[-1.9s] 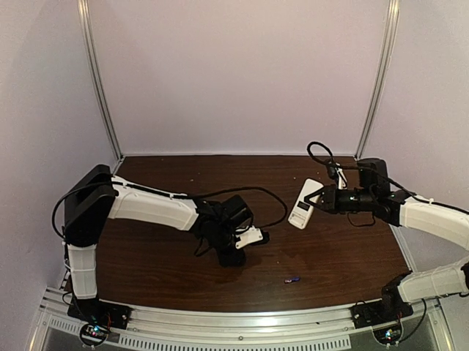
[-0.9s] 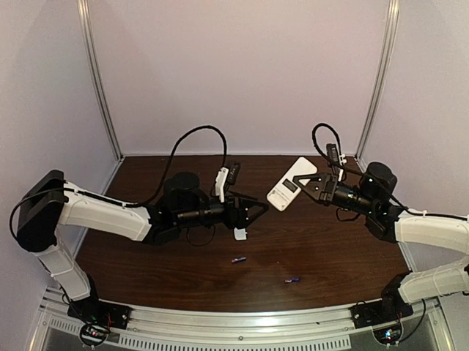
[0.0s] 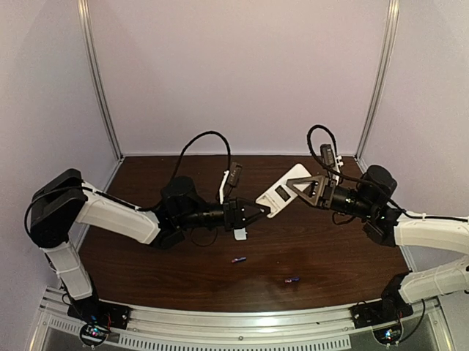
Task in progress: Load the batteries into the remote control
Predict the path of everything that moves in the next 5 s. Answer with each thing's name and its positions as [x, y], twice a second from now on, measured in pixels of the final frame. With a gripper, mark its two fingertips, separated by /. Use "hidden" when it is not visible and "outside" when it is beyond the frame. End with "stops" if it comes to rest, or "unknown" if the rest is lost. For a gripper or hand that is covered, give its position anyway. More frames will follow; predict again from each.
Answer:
white remote control: [284, 191] [286, 219] [284, 236] [278, 242] [276, 244] [299, 214] [304, 218] [305, 219] [301, 220] [289, 220] [281, 220]
purple battery: [239, 260] [239, 260] [239, 260] [239, 260] [239, 260] [239, 260] [239, 260] [239, 260] hidden [254, 191] [256, 195]
robot's left gripper: [268, 209]/[269, 210] [267, 230]/[267, 232] [257, 241]/[257, 243] [254, 244]/[254, 246] [250, 235]/[250, 242] [224, 221]/[231, 230] [236, 243]/[241, 252] [240, 253]/[243, 260] [239, 258]/[240, 260] [246, 192]/[248, 193] [259, 201]/[262, 202]
robot's right gripper: [288, 182]/[288, 185] [293, 214]/[293, 211] [289, 235]/[289, 233] [284, 242]/[284, 240] [281, 244]/[282, 243] [303, 213]/[304, 213] [308, 216]/[310, 216] [309, 218]/[311, 218] [308, 218]/[310, 219] [290, 218]/[292, 219] [283, 219]/[285, 220]

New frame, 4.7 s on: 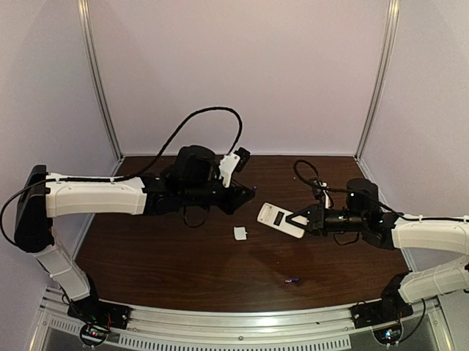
white remote control: [282, 220] [280, 220] [277, 220] [277, 220] [278, 223] [277, 227] [274, 237] [271, 242] [270, 244] [271, 246] [271, 248]
purple battery: [254, 191] [258, 197] [262, 204] [260, 205] [259, 210] [258, 218] [253, 232] [248, 237] [246, 241] [249, 245] [249, 248]
robot's left gripper: [252, 194]/[254, 195] [260, 205]/[262, 206] [260, 203]/[262, 205] [258, 202]/[262, 205] [252, 205]/[261, 212] [233, 193]/[250, 213] [241, 214]/[244, 227] [246, 225]/[247, 235] [246, 228]/[247, 235] [247, 235]/[247, 239] [245, 239]/[245, 243]
robot's right gripper: [287, 219]/[288, 221] [283, 218]/[284, 220] [281, 218]/[282, 220] [281, 218]/[282, 220] [281, 221]/[283, 223] [281, 225]/[283, 226] [279, 236]/[280, 237] [275, 240]/[276, 241] [274, 243]/[275, 244] [275, 244]/[275, 245] [276, 247]/[277, 247]

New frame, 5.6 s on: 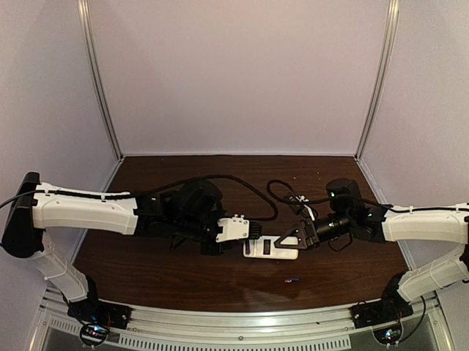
purple battery: [248, 246] [248, 246] [248, 246] [248, 247] [251, 249] [253, 249] [250, 245] [251, 241] [250, 237] stops
robot's left gripper: [241, 235]/[241, 245] [245, 227]/[245, 241] [248, 231]/[248, 242] [250, 237]/[250, 241] [252, 241]/[252, 243] [253, 240]/[253, 246] [246, 215]/[249, 233] [225, 209]/[243, 232] [238, 230]/[250, 239] [245, 229]/[256, 236] [248, 232]/[255, 237]

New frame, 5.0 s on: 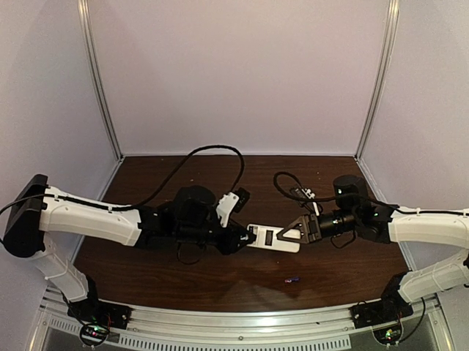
white remote control: [273, 238] [274, 238] [273, 239] [272, 239] [273, 236] [296, 225] [309, 222] [316, 224] [315, 224] [315, 226] [304, 229]
purple battery: [251, 235] [251, 234] [249, 236] [248, 236] [249, 233] [276, 219] [292, 214] [299, 217] [299, 217] [298, 218] [285, 222]
purple battery: [292, 280] [292, 280] [292, 280] [292, 280] [292, 280] [292, 280] [292, 280] [292, 280] [292, 280] [274, 282] [233, 256]
robot's left gripper: [248, 232]/[255, 237] [248, 232]/[256, 238] [246, 232]/[252, 238] [248, 227]/[251, 230] [246, 225]/[251, 229] [245, 221]/[253, 234] [286, 261]/[290, 275] [293, 269]/[295, 282] [286, 277]/[287, 284] [269, 282]/[269, 284] [223, 262]/[225, 263]
robot's right gripper: [277, 237]/[278, 237] [278, 237]/[278, 237] [278, 238]/[279, 238] [278, 238]/[278, 238] [278, 236]/[278, 236] [298, 220]/[300, 221] [313, 224]/[315, 225] [319, 223]/[320, 225] [320, 223]/[321, 224] [319, 225]/[321, 227] [309, 228]/[310, 229]

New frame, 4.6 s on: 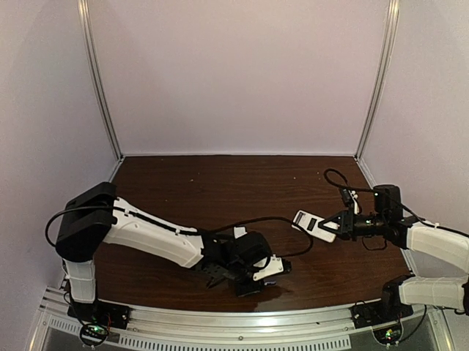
white remote control: [315, 226] [301, 230] [295, 231] [295, 233] [297, 234] [298, 233] [298, 233] [300, 231] stops
purple battery: [298, 219] [282, 223] [273, 224] [273, 227] [274, 227] [275, 227] [276, 227] [278, 224] stops
purple battery: [268, 283] [225, 250] [214, 241] [223, 241] hidden hidden hidden [245, 246] stops
robot's left gripper: [261, 282]/[262, 285] [218, 253]/[219, 254] [209, 246]/[211, 246] [219, 246]/[222, 246] [226, 248]/[233, 248] [226, 251]/[241, 252] [244, 251]/[257, 252] [243, 229]/[256, 236] [243, 213]/[243, 229] [243, 235]/[239, 246] [248, 240]/[243, 251]
robot's right gripper: [319, 225]/[320, 226] [307, 229]/[307, 230] [301, 231]/[301, 231] [301, 233]/[301, 232] [302, 234]/[303, 233] [303, 234]/[303, 233] [304, 234]/[304, 233] [306, 232]/[306, 231] stops

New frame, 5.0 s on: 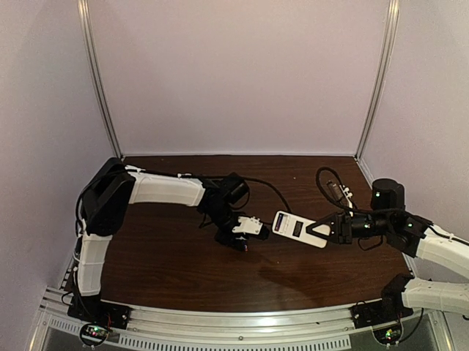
white remote control: [301, 230] [301, 230] [299, 232] [292, 239] [280, 247] [273, 249] [271, 251] stops
purple battery: [279, 222] [279, 222] [278, 225] [272, 233] [260, 241] [253, 242] [252, 243] [252, 243] hidden hidden [248, 245]
purple battery: [245, 246] [243, 248] [233, 253] [232, 239] [240, 225] [250, 243] [252, 245] [253, 245] [254, 245] [251, 248] [247, 252]
robot's left gripper: [247, 240]/[242, 251] [242, 249]/[240, 254] [232, 257]/[232, 259] [230, 232]/[231, 234] [242, 239]/[244, 240] [249, 249]/[251, 250] [250, 247]/[252, 248] [250, 245]/[255, 246] [250, 244]/[257, 247] [235, 213]/[256, 226] [227, 239]/[236, 264]
robot's right gripper: [307, 229]/[307, 228] [307, 229]/[307, 228] [305, 231]/[305, 230] [299, 237]/[301, 237] [282, 248]/[283, 248] [276, 250]/[277, 251] [274, 252]/[275, 253] stops

